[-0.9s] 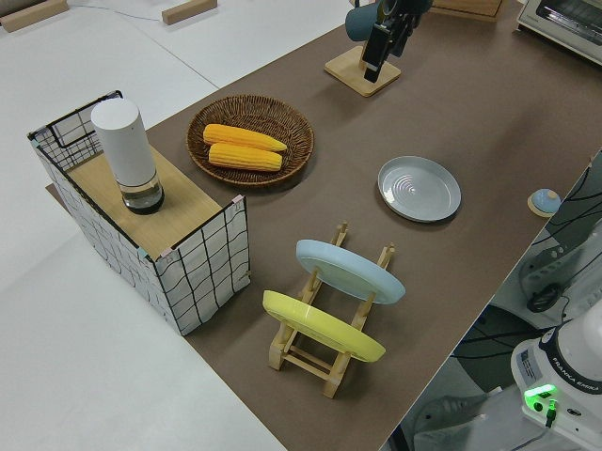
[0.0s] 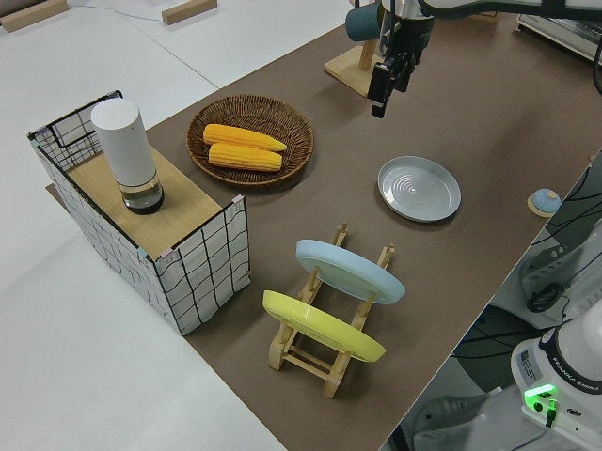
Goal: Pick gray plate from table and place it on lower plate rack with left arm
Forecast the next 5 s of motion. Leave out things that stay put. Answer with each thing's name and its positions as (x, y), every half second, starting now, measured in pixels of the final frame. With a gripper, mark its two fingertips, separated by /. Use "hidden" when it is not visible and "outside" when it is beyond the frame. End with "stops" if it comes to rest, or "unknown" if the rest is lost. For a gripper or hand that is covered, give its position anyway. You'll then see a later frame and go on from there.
gray plate: (420, 189) (420, 189) (420, 189) (420, 189) (420, 189) (410, 176) (401, 167) (390, 178) (379, 190) (371, 202) (373, 214)
black robot gripper: (377, 116)/(400, 90) (379, 153)/(400, 127) (384, 179)/(401, 157) (389, 200)/(402, 184) (395, 221)/(403, 210) (392, 201)/(397, 193) (388, 183)/(390, 178) (380, 182)/(382, 177) (372, 182)/(374, 176) (366, 184)/(368, 178) (372, 198)/(373, 192)

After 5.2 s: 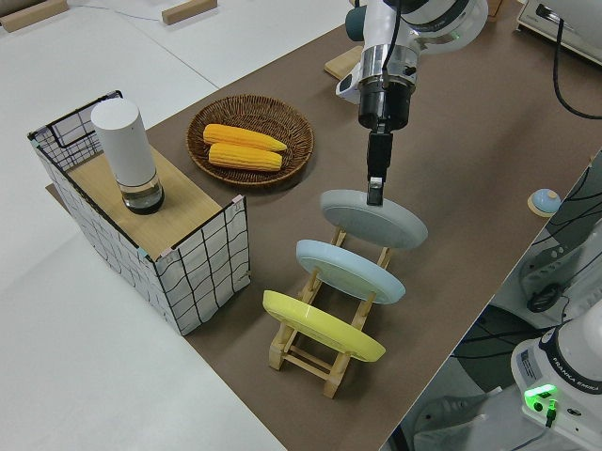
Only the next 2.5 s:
black robot gripper: (374, 204)/(375, 197) (376, 192)/(379, 179) (378, 180)/(382, 160) (379, 163)/(385, 138) (377, 128)/(388, 103) (375, 93)/(391, 69)

